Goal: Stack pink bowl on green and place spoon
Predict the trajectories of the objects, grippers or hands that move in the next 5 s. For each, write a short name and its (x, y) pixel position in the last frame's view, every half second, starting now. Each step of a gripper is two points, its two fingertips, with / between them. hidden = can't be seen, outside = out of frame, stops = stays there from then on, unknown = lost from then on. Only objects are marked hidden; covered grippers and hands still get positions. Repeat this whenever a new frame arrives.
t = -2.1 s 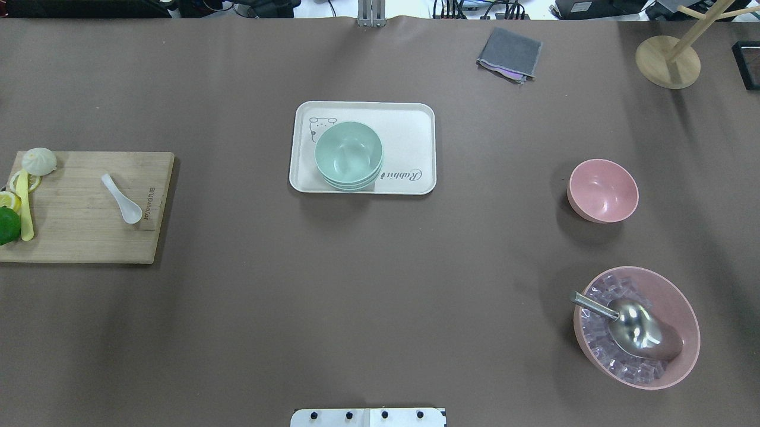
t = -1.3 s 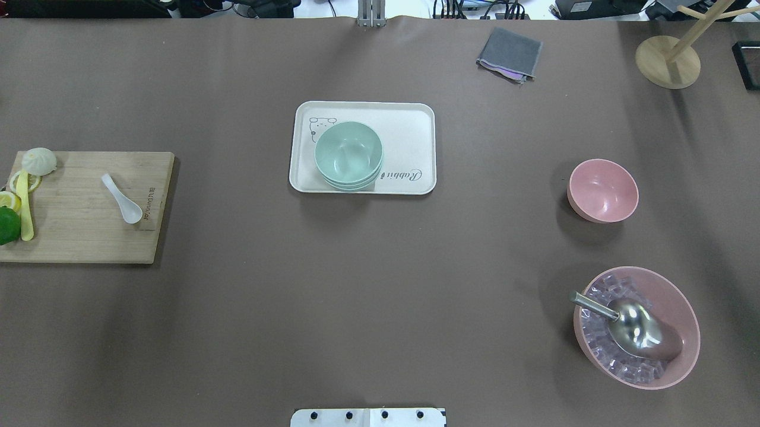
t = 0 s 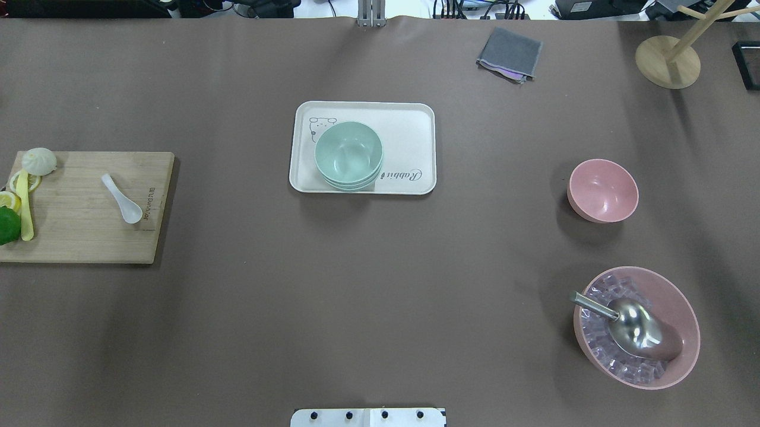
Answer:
small pink bowl: (603, 191) (603, 191) (603, 191) (603, 191) (603, 191) (603, 191) (603, 191) (596, 188) (554, 170) (441, 132) (387, 121)
robot's left gripper: outside outside outside outside outside outside outside outside outside outside/(15, 168) outside/(42, 174)
robot's right gripper: outside outside (757, 165)/outside (690, 174)/(732, 168) (654, 184)/(694, 179) (624, 192)/(661, 186) (615, 199)/(646, 194) (618, 196)/(625, 195) (579, 171)/(582, 171) (466, 147)/(468, 148) (388, 136)/(390, 137)

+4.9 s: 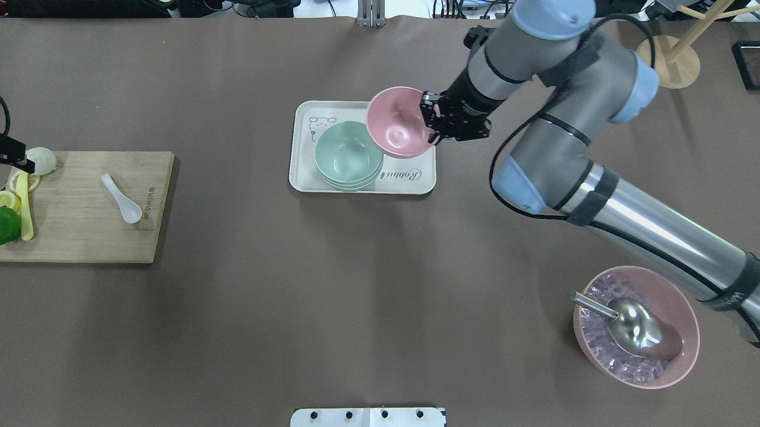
small pink bowl: (401, 122) (346, 119) (339, 120) (338, 122) (341, 130) (345, 142) stops
white ceramic spoon: (123, 200) (123, 200) (123, 200) (123, 200) (123, 200) (123, 200) (123, 202) (126, 203) (138, 199) (216, 161) (314, 129)
robot's left gripper: outside/(38, 172) (14, 191)/(62, 182) (51, 203)/(99, 193) (81, 199)/(126, 187) (94, 193)/(134, 183) (96, 195)/(132, 185) (106, 195)/(126, 189) (115, 193)/(124, 190) (153, 176)/(160, 173) (241, 134)/(248, 129) (303, 116)/(310, 111)
robot's right gripper: (399, 136)/(402, 137) (373, 139)/(375, 140) (371, 142)/(373, 143) (371, 142)/(373, 143) (367, 140)/(377, 145) (377, 109)/(414, 129) (447, 78)/(488, 105) (501, 67)/(541, 95) (540, 50)/(579, 80) (602, 68)/(640, 91) (633, 92)/(672, 107)

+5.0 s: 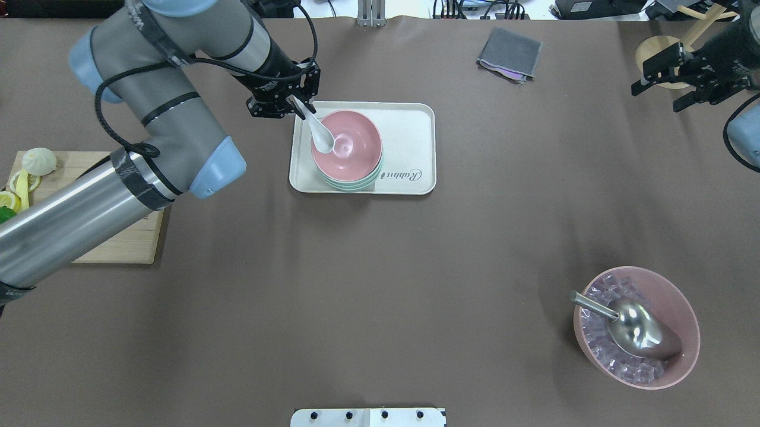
white ceramic spoon: (316, 128) (339, 139) (342, 137) stops
robot's left gripper: (304, 116)/(311, 111) (327, 123)/(334, 118) (322, 116)/(339, 106) (284, 120)/(323, 96) (130, 138)/(176, 127) outside/(1, 185) outside outside outside stops
robot's right gripper: (633, 93)/(672, 107) (640, 99)/(679, 112) (641, 100)/(680, 112) (651, 103)/(690, 114) (717, 131)/(757, 133) outside outside outside outside outside outside

